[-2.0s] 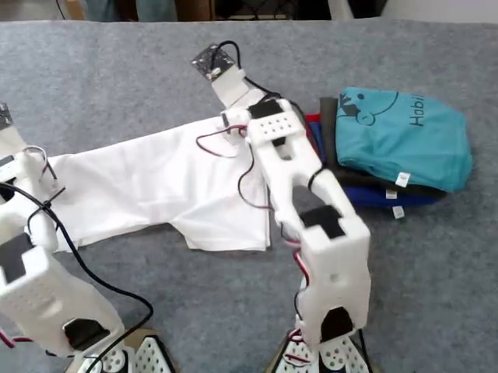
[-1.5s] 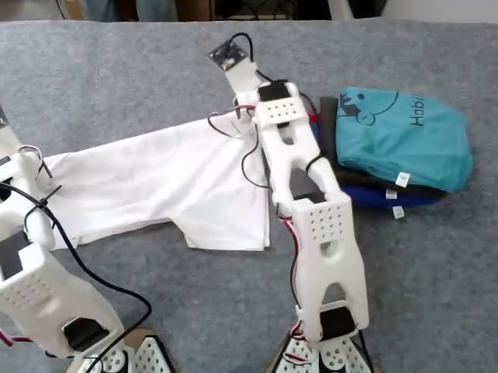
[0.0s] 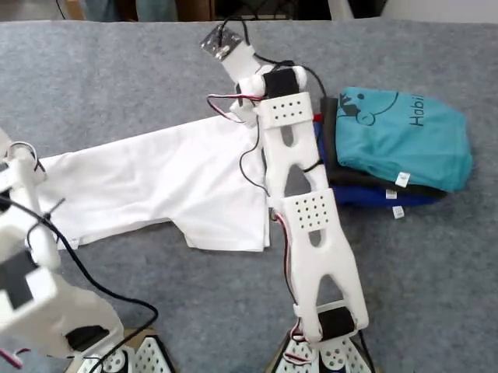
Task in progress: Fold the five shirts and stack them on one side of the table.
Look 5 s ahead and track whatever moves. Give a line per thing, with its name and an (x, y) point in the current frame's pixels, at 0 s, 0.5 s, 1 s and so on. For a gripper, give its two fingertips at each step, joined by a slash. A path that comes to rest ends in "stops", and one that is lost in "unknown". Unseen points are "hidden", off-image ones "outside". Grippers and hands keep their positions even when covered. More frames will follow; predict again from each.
white shirt: (156, 184) (156, 184) (156, 184) (156, 184) (156, 184) (155, 183) (152, 181) (147, 178) stops
left gripper: (33, 190)/(25, 195) (30, 196)/(21, 201) (26, 201)/(16, 206) (20, 205)/(10, 210) stops
right gripper: (250, 128)/(258, 124) (242, 167)/(249, 157) (234, 206)/(241, 191) (226, 247)/(231, 226) (224, 258)/(228, 243) (224, 239)/(226, 233) (219, 210)/(222, 204) (205, 178)/(208, 172) (201, 155)/(204, 148) (200, 156)/(202, 143) (197, 162)/(200, 145)

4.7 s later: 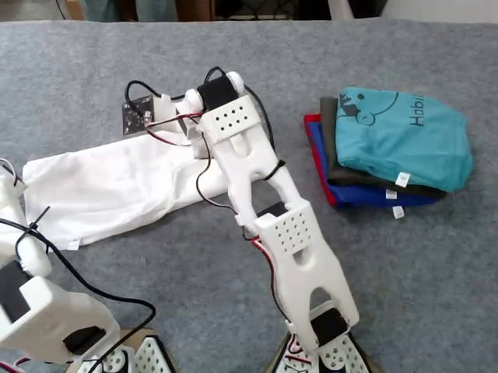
left gripper: (19, 206)/(9, 211) (19, 206)/(9, 211) (19, 206)/(9, 211) (19, 206)/(10, 210) (21, 200)/(11, 207) (29, 180)/(14, 195) (50, 180)/(21, 201) (50, 196)/(22, 211) (47, 205)/(23, 216) (38, 204)/(22, 211) (29, 202)/(20, 207)
right gripper: (199, 156)/(202, 141) (196, 165)/(199, 148) (213, 148)/(216, 129) (230, 164)/(233, 143) (241, 182)/(246, 159) (240, 156)/(249, 136) (226, 151)/(243, 129) (221, 152)/(239, 131) (222, 149)/(240, 129) (232, 141)/(250, 121) (242, 132)/(261, 113)

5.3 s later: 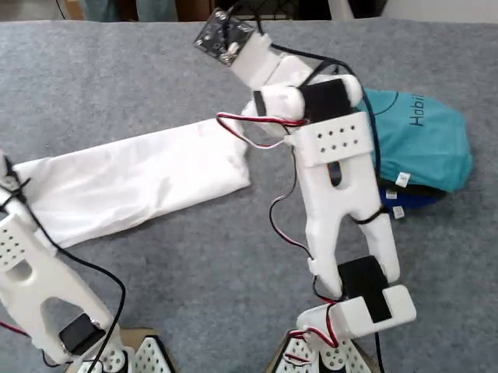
white shirt: (134, 179) (126, 180) (151, 173) (173, 166) (187, 166) (194, 164) stops
left gripper: (23, 201)/(19, 204) (22, 196)/(18, 199) (117, 151)/(111, 152) (205, 142)/(199, 142) (230, 148)/(217, 148) (167, 84)/(142, 93) (71, 182)/(54, 188) (67, 181)/(56, 187) stops
right gripper: (247, 127)/(267, 108) (273, 108)/(295, 91) (333, 88)/(357, 75) (363, 78)/(388, 67) (368, 78)/(393, 67) (331, 83)/(355, 70) (209, 140)/(219, 128) (199, 147)/(209, 137) (209, 151)/(219, 140) (242, 152)/(250, 141) (215, 152)/(225, 140)

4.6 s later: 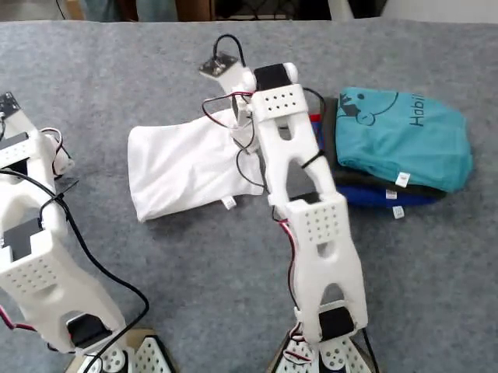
left gripper: (66, 180)/(57, 186) (66, 180)/(57, 186) (66, 180)/(57, 186) (66, 180)/(57, 186) (66, 180)/(57, 186) (89, 144)/(79, 149) (138, 140)/(129, 143) (145, 158)/(138, 160) (133, 153)/(126, 156) (125, 148)/(117, 150) (125, 154)/(118, 157)
right gripper: (249, 152)/(257, 141) (206, 152)/(217, 140) (216, 173)/(225, 162) (266, 180)/(274, 166) (243, 185)/(253, 171) (254, 173)/(264, 160) (267, 161)/(277, 149) (260, 177)/(270, 166) (264, 180)/(274, 167) (269, 148)/(279, 137) (254, 155)/(265, 146)

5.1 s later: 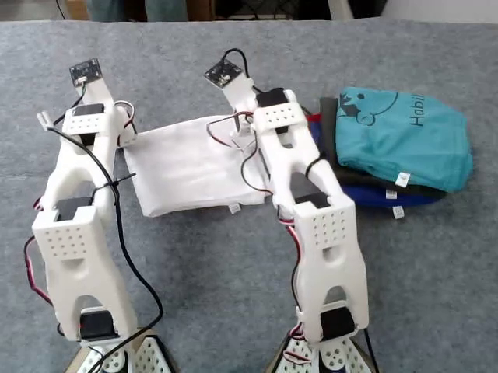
white shirt: (196, 165) (198, 166) (198, 166) (198, 166) (198, 166) (198, 166) (198, 166) (198, 166) (199, 166) (203, 166) (206, 166)
left gripper: (126, 156)/(118, 159) (122, 153)/(114, 155) (110, 157)/(103, 160) (104, 159)/(96, 162) stops
right gripper: (251, 159)/(261, 149) (263, 149)/(273, 139) (277, 164)/(287, 151) (267, 187)/(285, 175) (229, 199)/(263, 191) (212, 182)/(251, 175) (210, 182)/(245, 173) (209, 182)/(240, 171) (213, 183)/(241, 170) (224, 183)/(247, 167) (233, 175)/(254, 158)

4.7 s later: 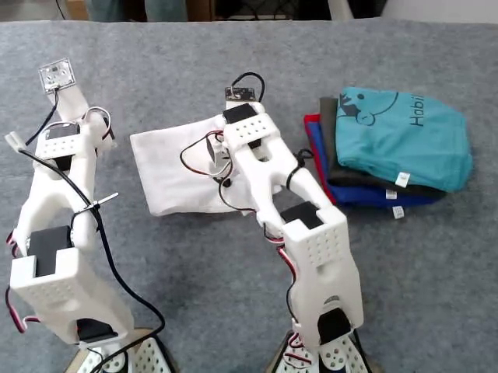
white shirt: (204, 166) (208, 166) (208, 166) (208, 166) (210, 164) (207, 161) (201, 159) (196, 157) (196, 158) (198, 159) (200, 159)
left gripper: (105, 159)/(97, 161) (105, 159)/(97, 162) (105, 159)/(97, 162) (105, 159)/(97, 162) (103, 160)/(95, 163) (102, 161)/(94, 163) (101, 161)/(93, 163) (98, 159)/(90, 162) (107, 150)/(100, 153) (132, 146)/(124, 149) (147, 157)/(139, 159)
right gripper: (226, 183)/(246, 166) (238, 169)/(260, 153) (239, 174)/(259, 157) (238, 177)/(257, 161) (244, 177)/(261, 163) (244, 167)/(260, 154) (236, 154)/(254, 140) (228, 148)/(248, 135) (225, 156)/(244, 144) (229, 162)/(245, 150) (233, 164)/(248, 152)

